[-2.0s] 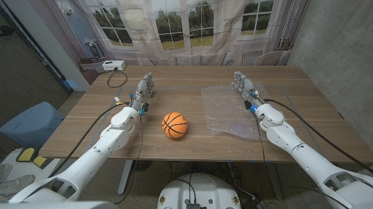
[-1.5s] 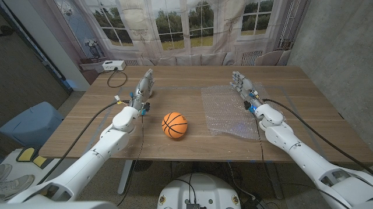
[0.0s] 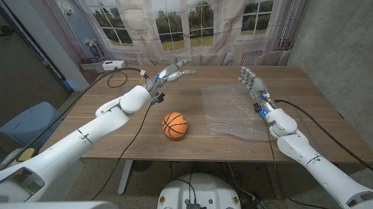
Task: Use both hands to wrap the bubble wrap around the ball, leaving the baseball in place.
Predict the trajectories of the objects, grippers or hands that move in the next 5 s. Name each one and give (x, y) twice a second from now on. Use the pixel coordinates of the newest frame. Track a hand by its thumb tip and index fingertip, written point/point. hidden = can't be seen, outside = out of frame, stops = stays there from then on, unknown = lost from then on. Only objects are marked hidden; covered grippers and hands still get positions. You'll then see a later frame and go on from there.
left robot hand: (196, 71)/(191, 60) (209, 78)/(206, 64) (220, 91)/(221, 74) (222, 102)/(229, 86) (224, 114)/(233, 99) (222, 123)/(231, 110) (218, 131)/(228, 117) (215, 136)/(226, 121) (215, 136)/(226, 122) (216, 136)/(225, 126) (217, 135)/(224, 128)
right robot hand: (247, 78)/(243, 67) (249, 76)/(245, 64) (251, 76)/(247, 64) (253, 78)/(249, 66) (255, 80)/(251, 68) (256, 82)/(252, 70) (256, 83)/(252, 71) (256, 83)/(252, 72) (256, 84)/(253, 73) (258, 86)/(254, 74) (259, 86)/(255, 74)

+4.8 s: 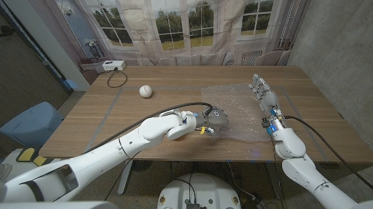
left robot hand: (217, 135)/(224, 128) (216, 134)/(223, 126) (216, 124)/(220, 117) (221, 137)/(224, 122) (219, 140)/(225, 128) (219, 138)/(226, 131) (218, 135)/(225, 130) (217, 133)/(222, 129) (214, 123)/(220, 120) (210, 118)/(214, 115) (204, 115)/(209, 111)
right robot hand: (259, 87)/(255, 74) (259, 86)/(255, 74) (256, 83)/(252, 71) (257, 83)/(253, 71) (259, 85)/(256, 73) (262, 88)/(258, 76) (263, 90)/(259, 78) (263, 90)/(259, 79) (261, 87)/(257, 76) (258, 81)/(254, 70) (256, 75)/(251, 63)

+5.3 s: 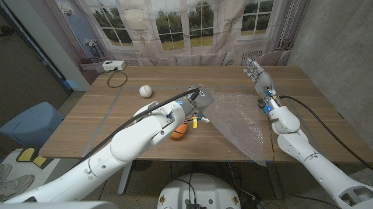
clear bubble wrap sheet: (232, 118) (221, 119) (211, 120) (206, 120) (203, 120) stops
left robot hand: (201, 113)/(205, 109) (190, 113)/(195, 108) (180, 112)/(186, 108) (172, 110)/(178, 106) (165, 107)/(170, 102) (163, 104)/(164, 95) (169, 98)/(165, 83) (180, 84)/(178, 68) (185, 95)/(187, 79) (190, 106)/(194, 92) (193, 119)/(196, 103)
right robot hand: (254, 71)/(249, 59) (250, 70)/(244, 57) (245, 67)/(239, 56) (243, 66)/(236, 55) (241, 65)/(235, 53) (241, 65)/(235, 53) (242, 65)/(236, 54) (245, 67)/(240, 56) (247, 69)/(242, 58) (249, 71)/(244, 60) (251, 72)/(245, 61)

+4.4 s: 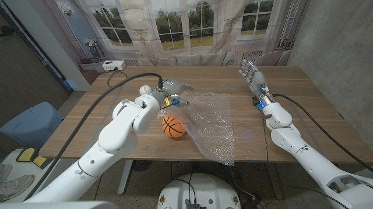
small orange basketball: (174, 125) (174, 125) (174, 125) (173, 126) (172, 127) (171, 127) (171, 126) (171, 126) (170, 124) (171, 113) (176, 99)
clear bubble wrap sheet: (200, 121) (200, 121) (200, 122) (196, 123) (190, 122) (185, 118) (183, 115) (183, 116) (183, 115) (184, 108) (190, 95)
left robot hand: (189, 104)/(193, 89) (194, 117)/(197, 100) (191, 130)/(195, 111) (187, 138)/(190, 119) (180, 144)/(186, 123) (173, 145)/(182, 123) (170, 142)/(181, 120) (173, 139)/(182, 118) (172, 136)/(181, 116) (173, 124)/(181, 106) (179, 111)/(186, 91)

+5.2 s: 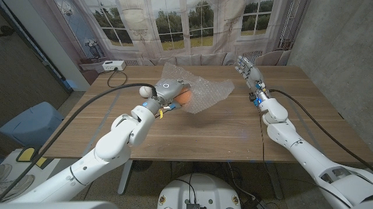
small orange basketball: (180, 93) (185, 88) (187, 82) (187, 74) (187, 70) (188, 67) (190, 69) (191, 72) (192, 78) (193, 89) (194, 99)
clear bubble wrap sheet: (194, 89) (203, 85) (209, 75) (209, 67) (208, 67) (209, 69) (208, 74) (204, 81) (203, 88) (205, 97) (207, 106)
left robot hand: (182, 106)/(189, 85) (189, 100)/(196, 79) (190, 91)/(194, 67) (189, 82)/(190, 57) (191, 77)/(187, 54) (194, 73)/(187, 52) (196, 75)/(190, 55) (197, 81)/(195, 59) (197, 88)/(199, 67) (196, 99)/(202, 79) (195, 109)/(205, 91)
right robot hand: (246, 67)/(240, 56) (238, 68)/(229, 57) (231, 70)/(222, 60) (225, 72)/(215, 65) (222, 73)/(211, 70) (221, 76)/(209, 75) (220, 78)/(209, 80) (221, 80)/(209, 84) (223, 82)/(212, 87) (227, 84)/(218, 91) (231, 87)/(224, 94)

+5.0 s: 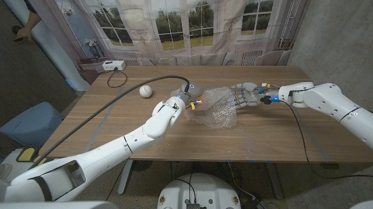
small orange basketball: (194, 99) (193, 102) (192, 105) (189, 105) stops
left robot hand: (195, 109)/(205, 91) (194, 113)/(203, 94) (194, 117)/(201, 97) (194, 114)/(194, 94) (197, 110)/(193, 91) (199, 107)/(194, 90) (201, 96)/(193, 78) (201, 82)/(190, 64) (199, 72)/(188, 56) (196, 67)/(185, 51) (193, 63)/(182, 47)
right robot hand: (231, 87)/(224, 94) (236, 79)/(228, 82) (241, 72)/(232, 69) (240, 67)/(231, 64) (238, 64)/(228, 61) (237, 62)/(227, 60) (237, 61)/(227, 57) (236, 59)/(227, 54) (236, 58)/(226, 52) (234, 55)/(225, 49) (234, 53)/(224, 46)

